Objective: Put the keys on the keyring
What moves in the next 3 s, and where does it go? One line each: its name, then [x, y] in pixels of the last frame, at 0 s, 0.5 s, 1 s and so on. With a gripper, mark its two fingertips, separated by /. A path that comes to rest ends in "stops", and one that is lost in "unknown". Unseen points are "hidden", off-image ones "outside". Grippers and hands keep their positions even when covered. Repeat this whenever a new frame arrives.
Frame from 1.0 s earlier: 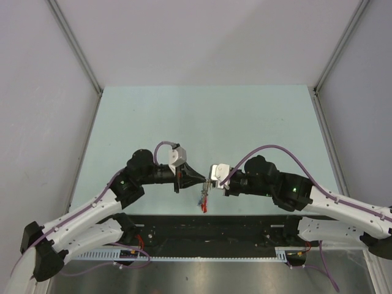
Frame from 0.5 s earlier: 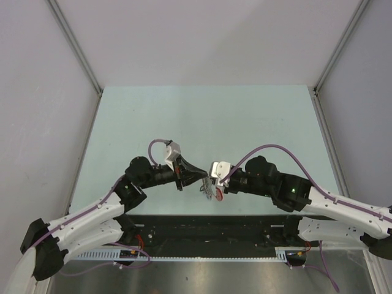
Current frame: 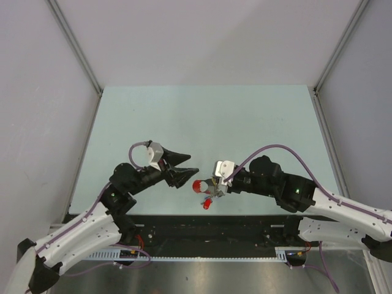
red-handled metal keyring with tagged keys: [206, 189] [210, 182] [211, 158] [225, 141] [243, 155] stops
robot's left gripper: [190, 156]/[198, 168] [188, 160]/[197, 176] [180, 155]/[191, 174] [131, 155]/[153, 161] [123, 161]/[144, 164] [122, 161]/[143, 163] [114, 160]/[135, 159]
robot's right gripper: [214, 176]/[214, 176] [215, 175]/[215, 175] [211, 165]/[211, 165] [232, 117]/[232, 117] [238, 164]/[241, 163] [248, 150]/[264, 148] [277, 150]/[297, 149]

